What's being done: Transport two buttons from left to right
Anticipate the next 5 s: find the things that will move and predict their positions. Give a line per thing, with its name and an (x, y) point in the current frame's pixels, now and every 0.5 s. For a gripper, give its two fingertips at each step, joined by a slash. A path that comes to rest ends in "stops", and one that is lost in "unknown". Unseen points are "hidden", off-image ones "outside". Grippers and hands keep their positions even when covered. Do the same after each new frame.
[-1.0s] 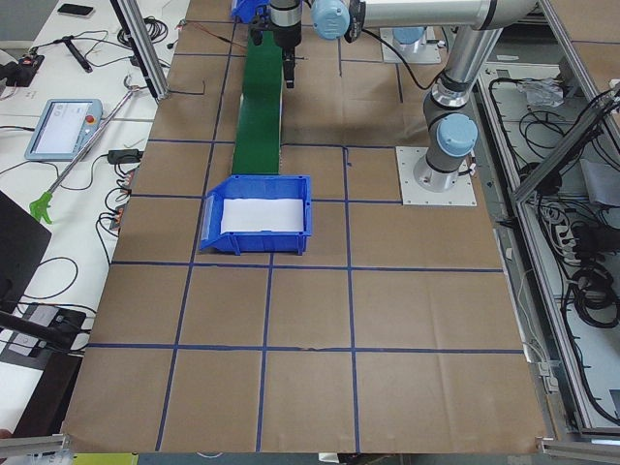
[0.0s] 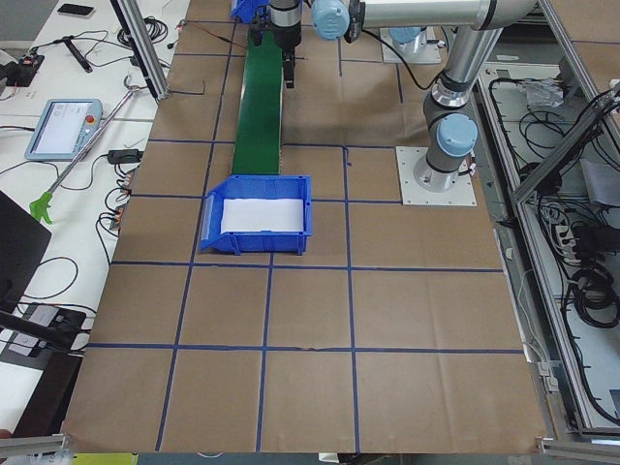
robot's right gripper: outside (265, 2)/outside (265, 4)/outside outside outside outside outside outside outside stops

